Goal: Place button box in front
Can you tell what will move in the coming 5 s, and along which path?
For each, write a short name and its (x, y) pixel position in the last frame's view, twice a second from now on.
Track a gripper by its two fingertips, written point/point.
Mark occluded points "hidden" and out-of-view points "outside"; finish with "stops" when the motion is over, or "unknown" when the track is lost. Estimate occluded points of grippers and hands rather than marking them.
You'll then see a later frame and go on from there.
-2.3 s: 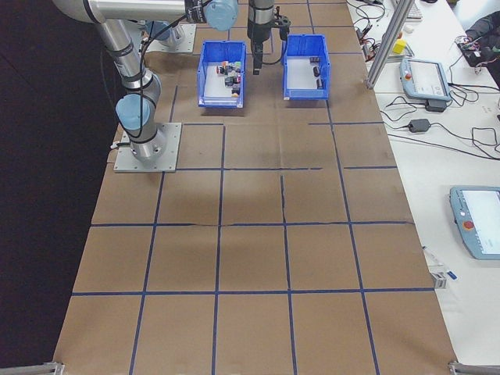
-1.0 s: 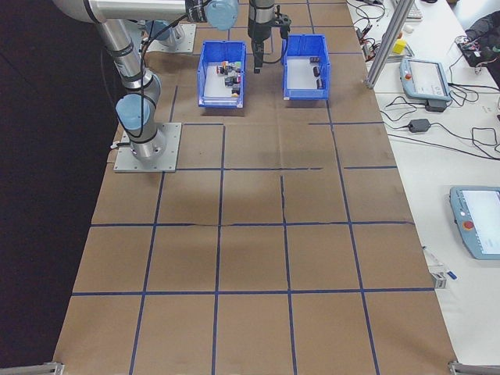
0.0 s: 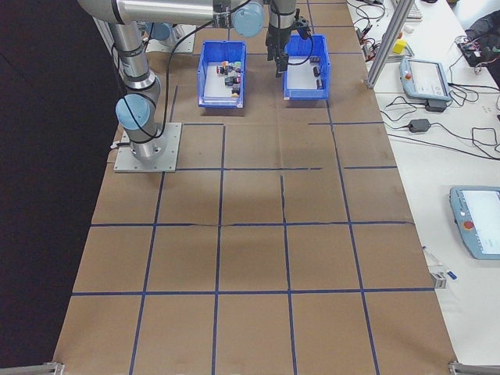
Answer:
blue bin with dark cylinders: (306, 67) (306, 67) (306, 67) (306, 67) (306, 67) (307, 67) (308, 66) (309, 65) (312, 69) (319, 84) (326, 99)
robot's left gripper: outside outside (222, 4)/(236, 11) (203, 17)/(221, 22) (194, 33)/(213, 35) (190, 39)/(209, 39) (189, 42)/(208, 41) (191, 51)/(210, 51) (195, 60)/(212, 60) (200, 68)/(206, 69) (205, 69)/(205, 69)
robot's right gripper: (270, 62)/(278, 77) (279, 63)/(295, 75) (284, 54)/(303, 61) (276, 46)/(296, 48) (273, 47)/(292, 47) (275, 56)/(293, 55) (284, 61)/(288, 61) (286, 60)/(288, 60) (290, 58)/(292, 58) (299, 66)/(301, 66) (302, 87)/(304, 87)

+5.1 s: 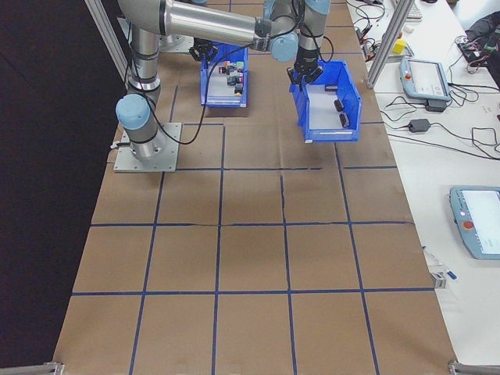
blue bin with colored buttons: (224, 73) (244, 64) (269, 61) (296, 66) (301, 71) (305, 75) stops
blue bin with dark cylinders: (327, 102) (306, 117) (289, 129) (280, 134) (280, 134) (280, 135) (273, 133) (266, 131) (255, 125) (245, 116) (242, 95)
robot's left gripper: (207, 69)/(207, 69) (223, 59)/(223, 59) (250, 56)/(250, 56) (277, 66)/(277, 66) (281, 71)/(287, 70) (279, 68)/(294, 66) (273, 48)/(290, 49) (264, 12)/(276, 20) outside outside outside
robot's right gripper: (300, 92)/(301, 91) (278, 111)/(280, 111) (258, 117)/(260, 117) (254, 122)/(256, 122) (254, 124)/(256, 124) (253, 124)/(255, 124) (250, 122)/(253, 122) (240, 120)/(242, 120) (228, 118)/(231, 118) (222, 105)/(224, 105) (221, 87)/(223, 87)

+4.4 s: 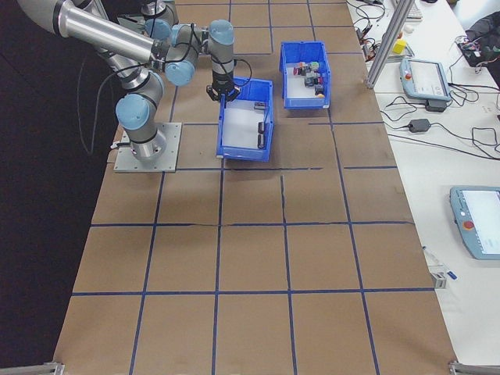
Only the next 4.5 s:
blue bin with dark cylinders: (245, 120) (242, 98) (240, 85) stops
robot's right gripper: (223, 108)/(225, 108) (220, 89)/(223, 89) (220, 78)/(222, 77) (213, 76)/(227, 75) (212, 76)/(231, 75) (220, 68)/(239, 67) (236, 70)/(256, 74) (253, 70)/(269, 80) (264, 61)/(271, 75) (260, 61)/(260, 77)

